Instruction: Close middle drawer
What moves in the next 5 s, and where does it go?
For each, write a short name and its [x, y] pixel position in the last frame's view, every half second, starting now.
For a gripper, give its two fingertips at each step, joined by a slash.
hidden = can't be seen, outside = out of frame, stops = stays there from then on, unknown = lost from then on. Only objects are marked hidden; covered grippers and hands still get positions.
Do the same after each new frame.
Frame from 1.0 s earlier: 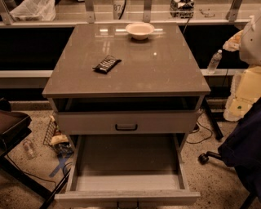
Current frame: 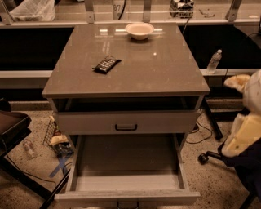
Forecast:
grey drawer with black handle: [127, 170] [127, 170] [127, 170] [127, 170] [127, 170] [127, 170] [127, 170] [127, 170] [127, 170] [127, 169] [127, 161]
robot gripper: [225, 83]/[224, 153] [217, 119]/[215, 166] [208, 151]/[206, 163] [204, 163]/[204, 167] [202, 169]/[202, 173] [200, 174]/[200, 178] outside outside outside [165, 203]/[164, 206] [161, 195]/[161, 198]

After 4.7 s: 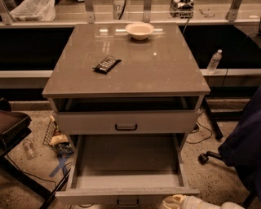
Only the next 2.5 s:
grey drawer with black handle: [127, 168] [127, 157] [127, 151] [127, 148] [127, 142] [127, 135]
robot gripper: [163, 200]/[163, 203] [160, 192]/[160, 195] [158, 184]/[158, 187] [155, 175]/[155, 179] [154, 173]/[154, 176] [155, 159]/[155, 162]

